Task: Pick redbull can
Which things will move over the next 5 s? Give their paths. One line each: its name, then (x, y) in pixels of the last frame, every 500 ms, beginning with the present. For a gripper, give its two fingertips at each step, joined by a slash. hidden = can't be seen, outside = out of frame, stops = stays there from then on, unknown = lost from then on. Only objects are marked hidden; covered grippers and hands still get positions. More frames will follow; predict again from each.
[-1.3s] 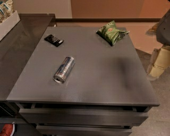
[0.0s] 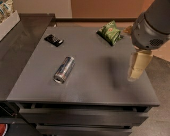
silver and blue Red Bull can: (64, 70) (64, 70) (64, 70) (64, 70) (64, 70) (64, 70) (64, 70) (64, 70) (64, 70) (62, 69) (61, 65)
robot gripper: (131, 80)/(121, 33) (116, 80)/(99, 36) (101, 80)/(77, 40) (87, 80)/(57, 45) (79, 81)/(44, 55) (78, 81)/(42, 62) (79, 79)/(43, 63) (78, 77)/(46, 63) (75, 76)/(51, 66) (69, 74)/(54, 67) (66, 69)/(54, 64)

